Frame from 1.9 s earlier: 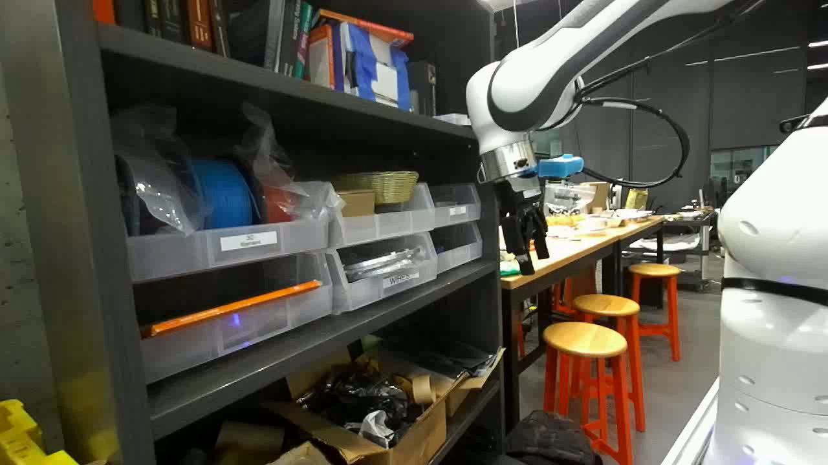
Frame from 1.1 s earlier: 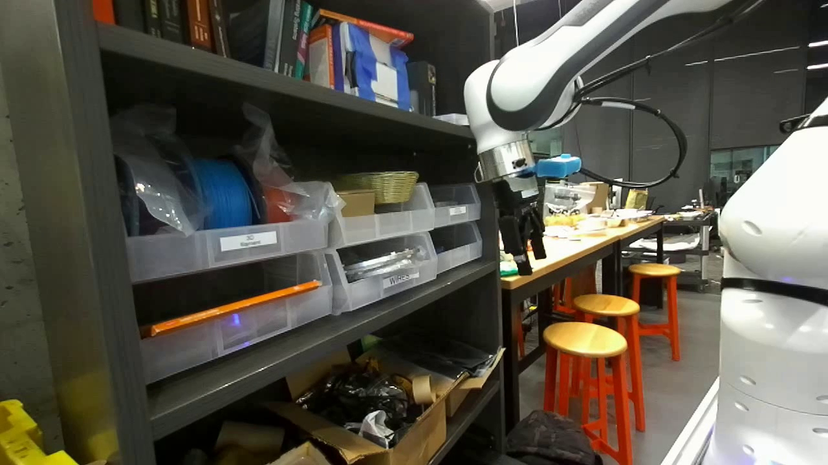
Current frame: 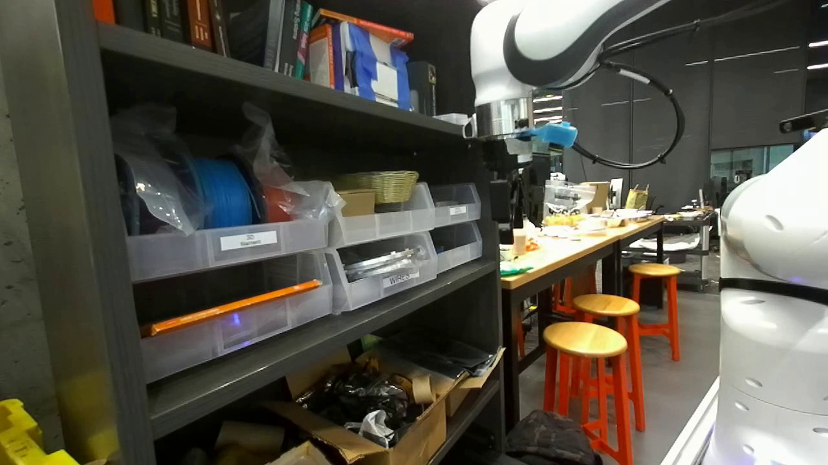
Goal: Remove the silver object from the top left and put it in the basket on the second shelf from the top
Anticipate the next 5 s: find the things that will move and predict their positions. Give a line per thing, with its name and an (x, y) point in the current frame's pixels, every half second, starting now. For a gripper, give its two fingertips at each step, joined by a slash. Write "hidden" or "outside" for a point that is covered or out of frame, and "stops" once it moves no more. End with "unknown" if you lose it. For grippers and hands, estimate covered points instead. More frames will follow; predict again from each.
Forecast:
gripper: (517, 231)/(507, 245) (515, 225)/(507, 240) (515, 226)/(507, 240) (509, 217)/(504, 232) (461, 185)/(462, 191) (427, 145)/(429, 136) (427, 149)/(429, 141) (399, 130)/(404, 119) (371, 108)/(379, 97) (357, 88)/(365, 77) (332, 58)/(342, 43)

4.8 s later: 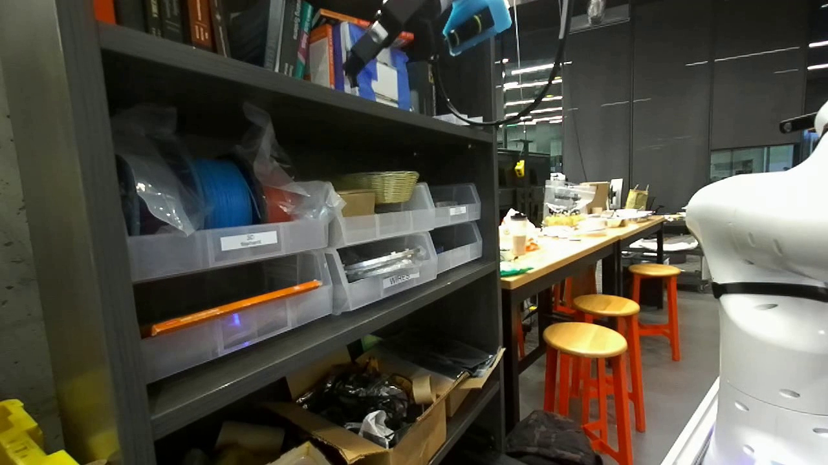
gripper: (347, 74)/(356, 61) (309, 30)/(317, 12) (282, 7)/outside (263, 22)/(262, 7) (248, 26)/(244, 14) (233, 37)/(226, 29) (216, 41)/(209, 36) (209, 43)/(200, 40) (215, 48)/(204, 46) (209, 51)/(196, 48) (203, 50)/(192, 49)

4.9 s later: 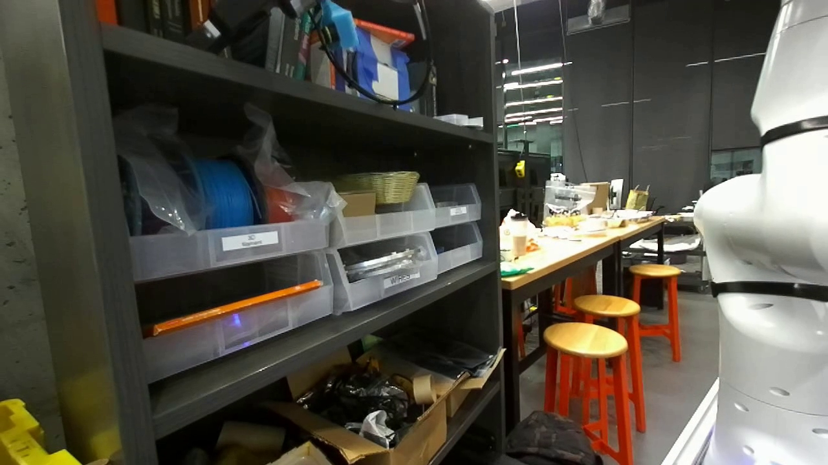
gripper: (205, 50)/(193, 48) (198, 54)/(193, 53) (202, 53)/(202, 53) (219, 56)/(212, 53) (227, 57)/(216, 51) (229, 64)/(216, 59) (225, 68)/(212, 65) (209, 60)/(192, 53) (178, 47)/(160, 27) (184, 55)/(170, 36) (203, 65)/(190, 50)

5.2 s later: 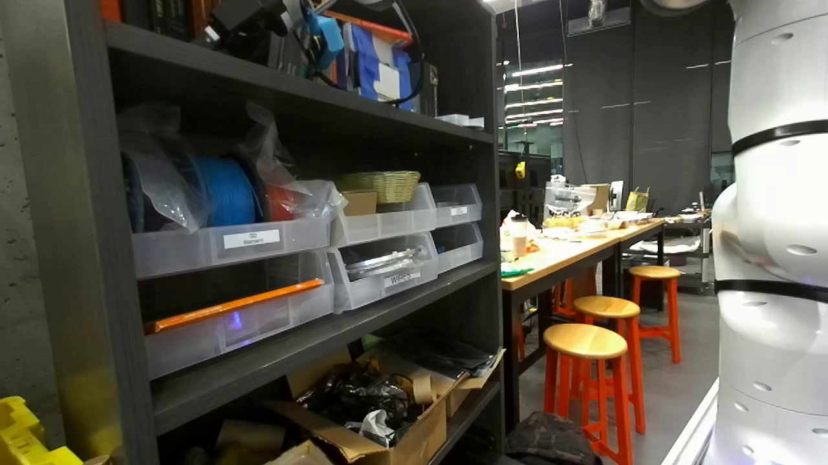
silver metal object: hidden hidden hidden hidden hidden hidden (213, 17) (255, 24) (290, 45) (326, 57) (360, 62)
gripper: (206, 70)/(195, 55) (206, 77)/(195, 62) (200, 74)/(193, 65) (203, 75)/(196, 66) (204, 68)/(198, 60) (207, 28)/(202, 20) (225, 17)/(220, 8) (261, 23)/(256, 15) (298, 48)/(295, 42) (334, 59)/(331, 54) (366, 65)/(362, 59)

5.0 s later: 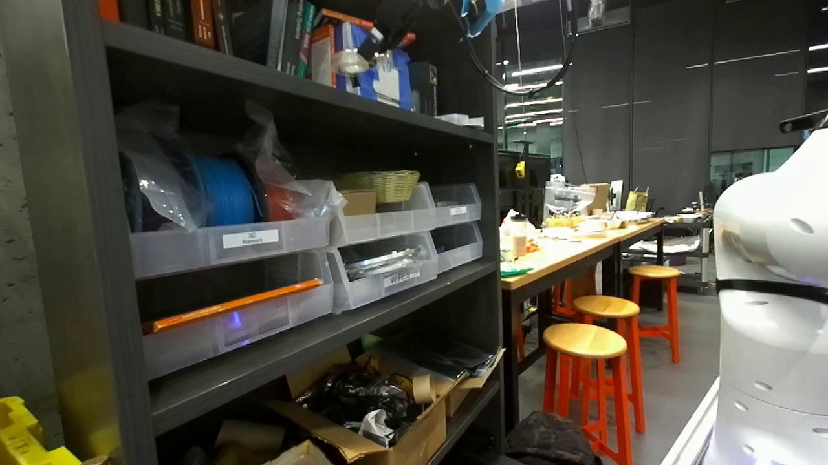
silver metal object: (360, 62) (367, 69) (375, 83) (389, 101) (406, 119) (413, 134) (409, 145) (402, 153) stops
gripper: (366, 65)/(362, 59) (376, 73)/(373, 68) (378, 84)/(375, 79) (393, 101)/(390, 97) (413, 120)/(409, 117) (422, 137)/(417, 135) (414, 144)/(408, 145) (407, 153)/(399, 154) (402, 154)/(392, 156) (412, 152)/(402, 154) (413, 156)/(402, 158)

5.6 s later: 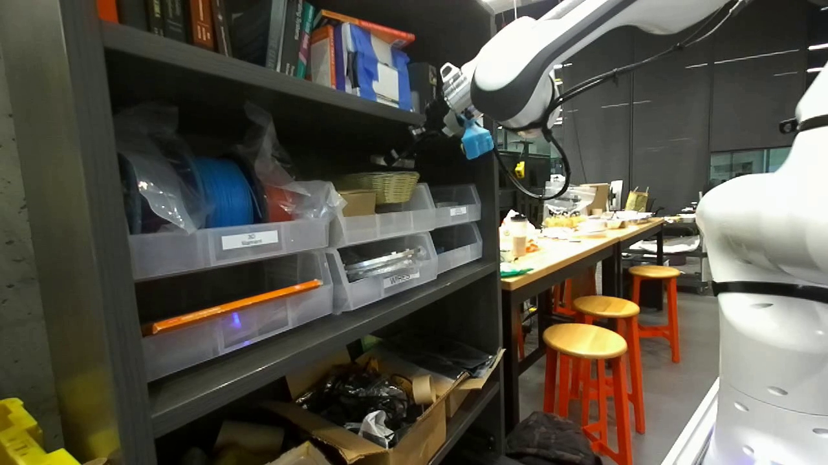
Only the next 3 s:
gripper: (397, 160)/(387, 163) (391, 164)/(380, 167) (390, 166)/(379, 170) (397, 165)/(380, 172) (397, 165)/(380, 172) (389, 163)/(376, 168) (388, 143)/(378, 146)

